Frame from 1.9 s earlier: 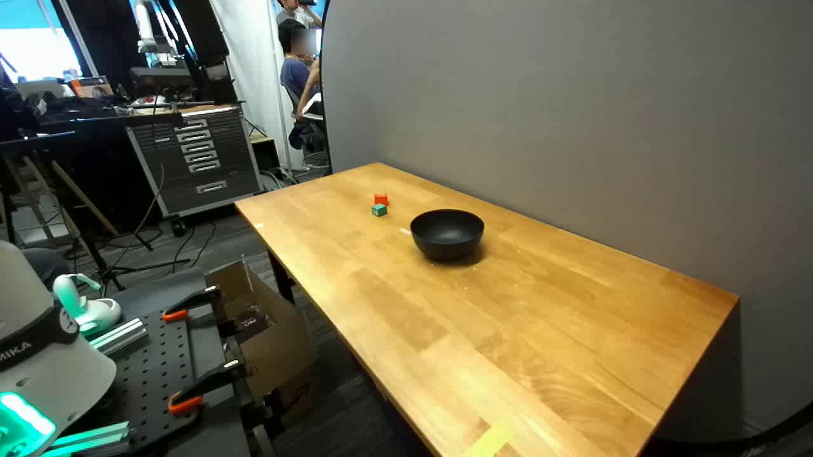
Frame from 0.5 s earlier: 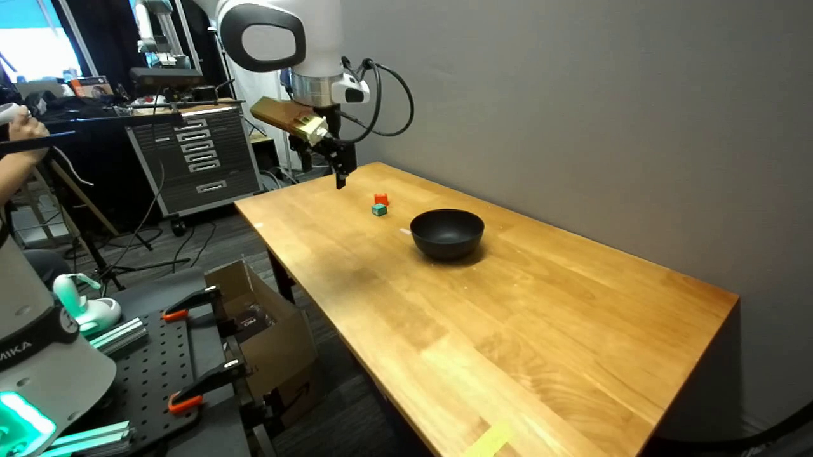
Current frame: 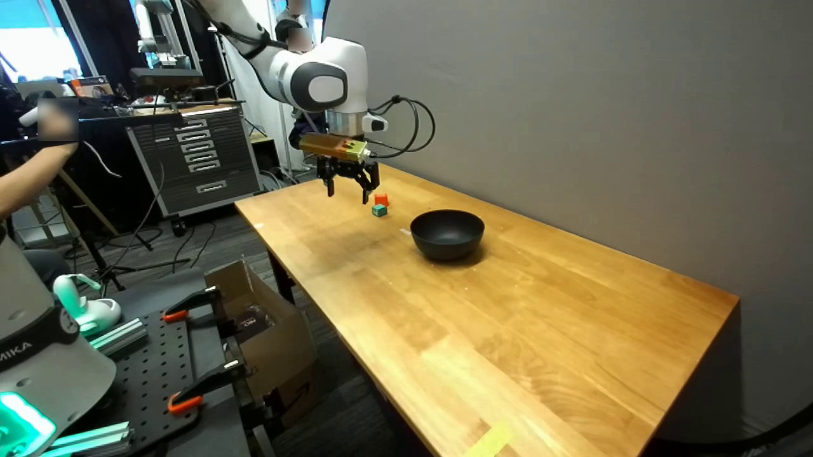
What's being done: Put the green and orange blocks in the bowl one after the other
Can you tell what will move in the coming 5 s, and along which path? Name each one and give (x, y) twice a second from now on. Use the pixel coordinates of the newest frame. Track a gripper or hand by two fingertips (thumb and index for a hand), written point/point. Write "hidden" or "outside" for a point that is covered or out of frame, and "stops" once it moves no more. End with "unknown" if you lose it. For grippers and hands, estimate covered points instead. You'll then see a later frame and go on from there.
green block: (379, 211) (379, 211) (382, 208) (383, 207) (380, 207) (381, 208) (389, 209) (418, 217) stops
human hand: (43, 103)/(53, 105) (64, 113)/(73, 118) (53, 113)/(63, 116) outside (44, 128)/(53, 132) (46, 129)/(55, 133) outside outside outside (12, 127)/(22, 132) (37, 122)/(47, 128)
gripper: (364, 202)/(332, 196) (395, 215)/(365, 215) (407, 213)/(379, 214) (398, 203)/(371, 203) (388, 203)/(369, 203) (384, 208)/(377, 209) (386, 210)/(385, 210) (442, 199)/(439, 200) (466, 181)/(463, 182) (443, 188)/(428, 187) (438, 197)/(408, 194)

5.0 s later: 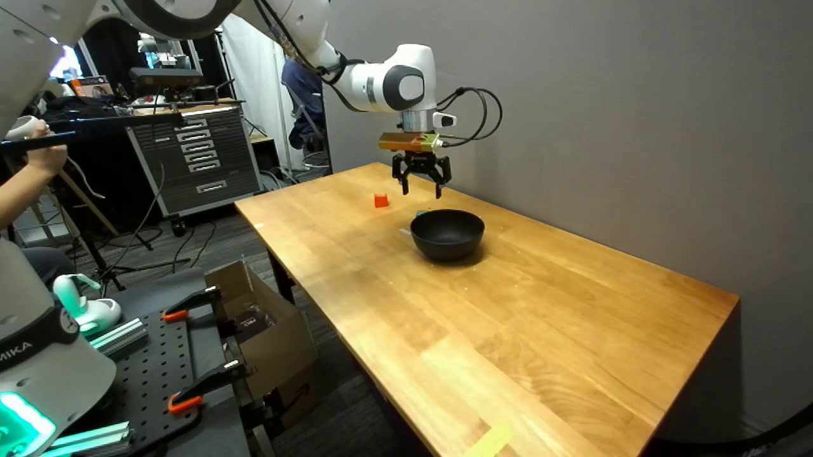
green block: (420, 217) (420, 217) (420, 217) (420, 217) (418, 215) (437, 186) (459, 192) (452, 228) (448, 236) stops
human hand: (37, 122)/(47, 128) (46, 122)/(57, 129) (55, 123)/(65, 131) (46, 149)/(69, 146) outside outside outside (4, 157)/(14, 165) (6, 128)/(15, 135) (17, 111)/(25, 117) (36, 110)/(44, 117)
gripper: (438, 197)/(408, 194) (434, 209)/(404, 204) (431, 211)/(401, 207) (429, 222)/(402, 218) (425, 217)/(413, 215) (444, 186)/(431, 186) (475, 193)/(461, 192) (462, 231)/(442, 225) (449, 203)/(417, 195) (404, 178)/(375, 173) (374, 194)/(346, 188)

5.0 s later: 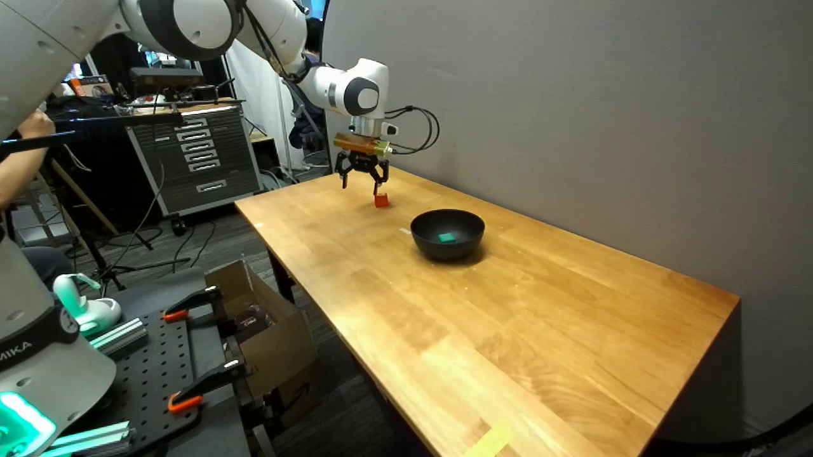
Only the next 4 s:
orange block: (381, 201) (381, 201) (381, 201) (381, 201) (380, 201) (394, 201) (435, 191) (461, 190) (462, 226)
human hand: (36, 110)/(44, 117) outside outside outside outside outside outside (3, 159)/(9, 165) outside
gripper: (374, 194)/(346, 188) (371, 208)/(344, 204) (385, 207)/(357, 207) (392, 205)/(365, 207) (388, 203)/(367, 205) (395, 203)/(382, 205) (446, 194)/(431, 197) (478, 190)/(461, 193) (464, 211)/(442, 209)

